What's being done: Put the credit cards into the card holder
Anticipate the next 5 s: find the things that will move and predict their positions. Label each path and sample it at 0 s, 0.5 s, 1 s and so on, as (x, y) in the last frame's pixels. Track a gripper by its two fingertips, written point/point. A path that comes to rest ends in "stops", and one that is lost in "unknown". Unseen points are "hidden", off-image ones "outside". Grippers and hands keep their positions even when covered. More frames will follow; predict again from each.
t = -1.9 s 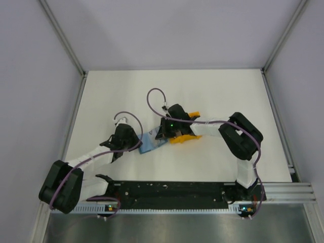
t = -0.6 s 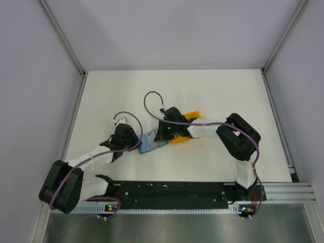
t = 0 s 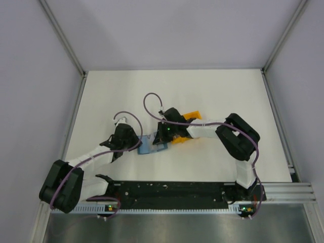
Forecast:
silver credit card: (156, 142) (157, 143) (157, 145) (158, 147) (160, 146) (160, 145) (161, 145) stops
robot's right gripper: (154, 144)/(154, 144) (153, 147)/(156, 147) (151, 147)/(155, 147) (149, 151)/(153, 150) (148, 149)/(152, 149) (157, 131)/(164, 130) (180, 123)/(187, 124) (180, 128)/(188, 128) (177, 130)/(180, 130) (169, 132)/(172, 132) (169, 130)/(174, 130)

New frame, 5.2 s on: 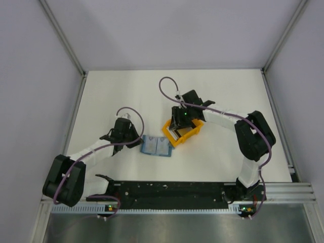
gold credit card with black stripe: (184, 130) (183, 130) (181, 130) stops
robot's right gripper: (170, 129)/(176, 128) (177, 123)/(183, 123) (178, 128)/(183, 128) (175, 130)/(178, 130) (172, 131)/(175, 131) (174, 132)/(175, 132) (175, 133)/(175, 133) (177, 125)/(177, 125) (177, 127)/(178, 127) (171, 132)/(173, 131) (169, 134)/(173, 133)

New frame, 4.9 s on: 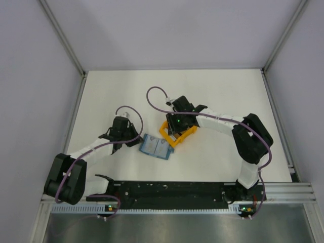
yellow bin with cards: (178, 130) (176, 131) (175, 132) (175, 132) (175, 132) (175, 132) (175, 133) (176, 134) stops
silver credit card: (162, 149) (161, 150) (161, 151) (161, 151) (161, 151) (161, 152) (161, 153) (161, 154) stops
gold credit card with black stripe: (180, 130) (177, 132) (175, 134) (175, 134) (175, 134) (176, 134) (176, 135) stops
robot's right gripper: (169, 134)/(173, 133) (168, 136)/(171, 134) (166, 137)/(169, 136) (167, 137)/(167, 137) (167, 136)/(171, 135) (165, 138)/(171, 136) (165, 138)/(169, 137) (166, 137)/(167, 137) (167, 136)/(167, 136) (167, 138)/(167, 138) (171, 134)/(171, 134)

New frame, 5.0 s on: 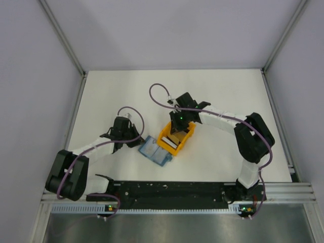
yellow bin with cards: (176, 137) (177, 138) (177, 143) (177, 144) (177, 144) (177, 142) (176, 140) (178, 139) (191, 134) (196, 131) (197, 131)
gold credit card with black stripe: (176, 137) (177, 139) (179, 142) (179, 144) (179, 143) (178, 137) (167, 137) (164, 139) (169, 137) (165, 144) (163, 152)
robot's left gripper: (145, 141)/(145, 141) (145, 142)/(145, 142) (145, 142)/(145, 142) (145, 142)/(145, 142) (145, 142)/(145, 142) (144, 142)/(144, 142) (142, 144)/(142, 144) (136, 149)/(136, 149) (137, 150)/(137, 150) (139, 148)/(139, 148) (143, 152)/(145, 151)
robot's right gripper: (171, 133)/(171, 133) (172, 138)/(172, 138) (173, 143)/(173, 143) (170, 146)/(170, 146) (171, 147)/(171, 147) (177, 136)/(177, 136) (169, 126)/(169, 126) (161, 143)/(161, 143) (172, 135)/(172, 135) (160, 140)/(160, 140) (161, 150)/(161, 150)

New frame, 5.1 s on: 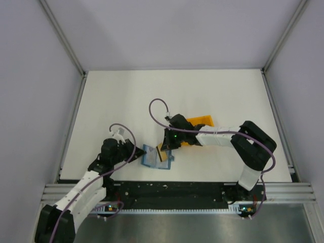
gold credit card with black stripe: (163, 152) (162, 153) (162, 153) (162, 153) (162, 153) (162, 153) (162, 153) (163, 152) (166, 143) (165, 146) (160, 154)
robot's left gripper: (144, 152)/(145, 152) (147, 152)/(147, 152) (148, 152)/(148, 152) (148, 152)/(148, 152) (152, 152)/(152, 152) (150, 153)/(153, 153) (151, 154)/(152, 154) (150, 154)/(151, 154) (147, 154)/(147, 154) (146, 155)/(146, 155) (143, 156)/(148, 154)
robot's right gripper: (161, 150)/(161, 150) (161, 150)/(161, 150) (161, 150)/(161, 150) (161, 150)/(161, 150) (161, 150)/(161, 150) (161, 150)/(161, 150) (161, 150)/(161, 150) (161, 150)/(161, 150) (167, 142)/(167, 142) (163, 144)/(163, 144) (159, 152)/(159, 152)

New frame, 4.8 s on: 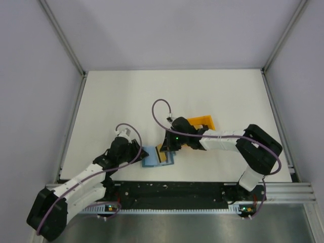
gold credit card with black stripe: (161, 153) (157, 154) (163, 148) (162, 152) (162, 154) (161, 154) (160, 153) (159, 153) (158, 154) (157, 155) (154, 157)
robot's right gripper: (160, 150)/(160, 150) (156, 152)/(156, 152) (162, 145)/(162, 145) (162, 150)/(162, 150) (162, 151)/(162, 151) (161, 152)/(161, 152) (160, 150)/(160, 150) (158, 151)/(158, 151) (157, 150)/(160, 151) (157, 152)/(160, 152) (153, 154)/(156, 153)

